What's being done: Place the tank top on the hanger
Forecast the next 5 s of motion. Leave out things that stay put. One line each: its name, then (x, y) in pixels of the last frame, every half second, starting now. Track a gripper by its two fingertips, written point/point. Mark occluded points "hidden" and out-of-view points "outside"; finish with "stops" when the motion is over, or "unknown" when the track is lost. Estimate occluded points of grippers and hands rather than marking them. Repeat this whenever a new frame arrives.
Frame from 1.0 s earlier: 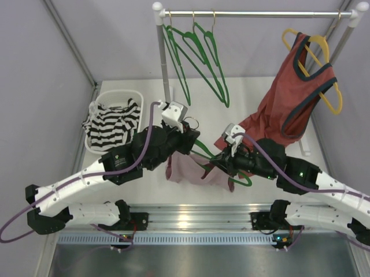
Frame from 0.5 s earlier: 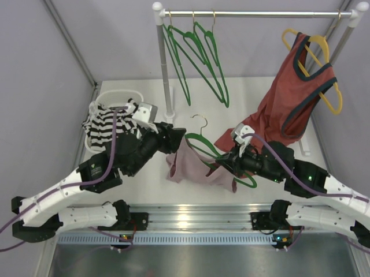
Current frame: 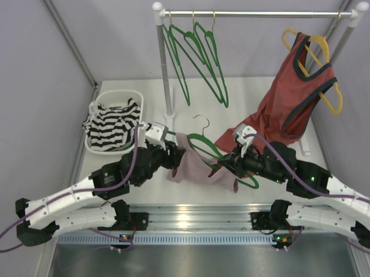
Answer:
pink tank top: (199, 166) (200, 165) (202, 164) (206, 164) (216, 166) (230, 170) (234, 161) (240, 133) (250, 108) (258, 101) (261, 102)
green plastic hanger: (212, 153) (214, 152) (217, 150) (225, 148) (237, 147) (254, 150) (260, 133) (266, 97) (277, 68) (286, 61) (291, 63)
robot's left gripper: (173, 144)/(185, 149) (180, 143)/(187, 146) (183, 136)/(183, 136) (183, 124)/(183, 124) (180, 119)/(189, 122) (173, 111)/(183, 115) (180, 115)/(189, 119) (185, 116)/(194, 121) (186, 117)/(195, 123) (187, 117)/(196, 123) (190, 118)/(198, 124)
robot's right gripper: (219, 159)/(219, 158) (221, 158)/(222, 157) (226, 158)/(226, 157) (232, 156)/(233, 155) (247, 155)/(248, 154) (265, 161)/(266, 161) (254, 136)/(255, 136) (272, 94)/(273, 94) (282, 65)/(284, 65) (289, 64)/(290, 65) (289, 65)/(296, 67)

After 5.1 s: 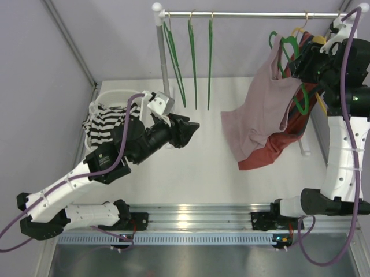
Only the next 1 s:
robot's left gripper: (190, 118)/(198, 124) (189, 120)/(197, 126) (181, 140)/(190, 143)
robot's right gripper: (290, 64)/(301, 66) (283, 77)/(302, 79) (221, 143)/(236, 141)

